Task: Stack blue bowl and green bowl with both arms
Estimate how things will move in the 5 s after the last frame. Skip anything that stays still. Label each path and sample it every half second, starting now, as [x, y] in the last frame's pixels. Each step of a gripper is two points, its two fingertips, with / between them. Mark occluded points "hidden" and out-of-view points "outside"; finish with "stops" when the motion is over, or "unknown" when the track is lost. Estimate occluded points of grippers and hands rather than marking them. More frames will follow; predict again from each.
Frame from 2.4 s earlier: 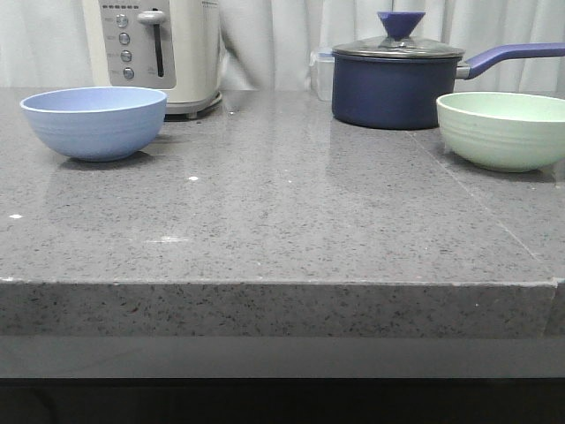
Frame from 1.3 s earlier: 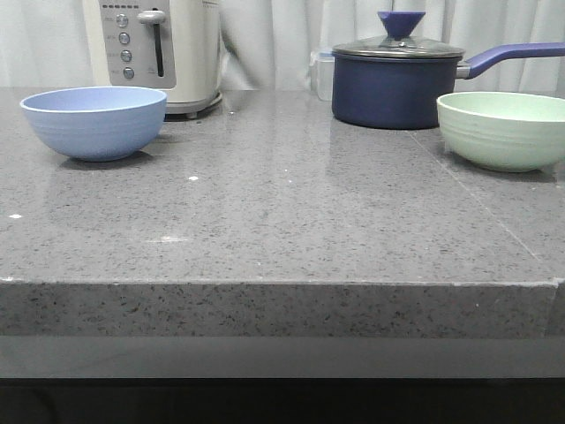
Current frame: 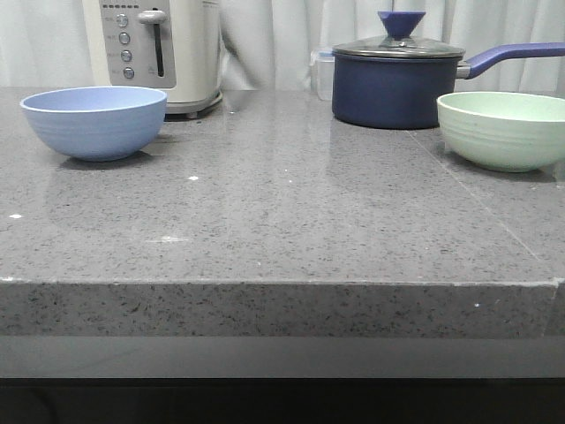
green bowl: [509, 131] [509, 131] [509, 131] [509, 131] [509, 131] [505, 100] [434, 98] [327, 124] [320, 134] stops
robot's right gripper: outside outside outside outside outside outside [441, 37]/[445, 38] [375, 93]/[379, 94] [366, 102]/[382, 105] outside/[425, 2] [523, 53]/[525, 54]

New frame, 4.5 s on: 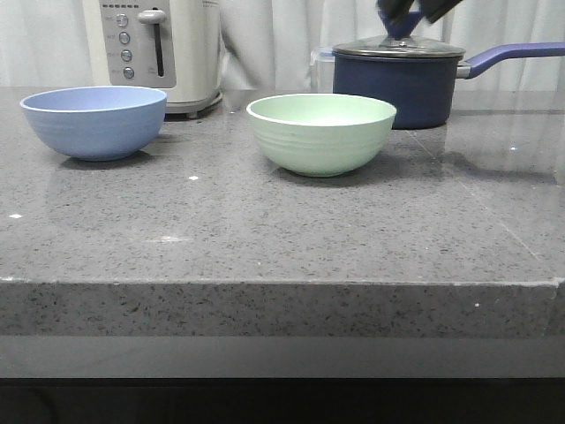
blue bowl: [94, 123] [94, 123] [94, 123] [94, 123] [94, 123] [94, 123] [94, 123] [94, 123] [94, 123] [147, 102] [214, 76]
robot's left gripper: outside outside outside outside outside outside outside/[1, 37] outside/[44, 77] [16, 104]/[59, 97] [35, 103]/[41, 102] [66, 49]/[69, 49]
robot's right gripper: outside [522, 54]/[523, 54] [418, 99]/[418, 99] [411, 123]/[411, 123] stops

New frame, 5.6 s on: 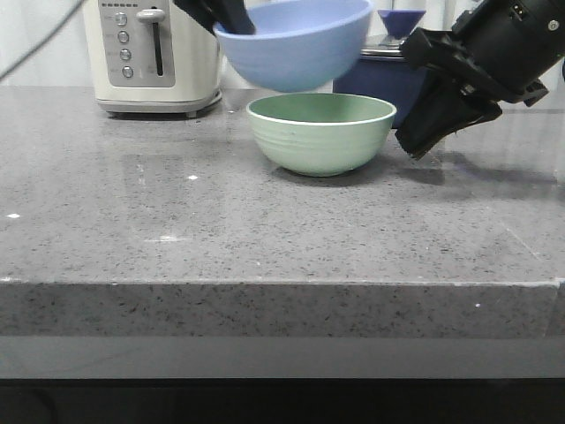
blue bowl: [295, 44] [312, 77] [317, 90] [318, 98] stops
robot's left gripper: [230, 18]/[232, 18] [255, 66]/[257, 65] [247, 65]/[270, 60] [237, 20]/[267, 11] outside outside outside outside outside outside outside
robot's right gripper: [411, 123]/[411, 123] [411, 123]/[411, 123] [411, 123]/[411, 123] [411, 123]/[411, 123] [411, 123]/[411, 123] [409, 126]/[409, 126] [532, 30]/[532, 30] outside outside stops

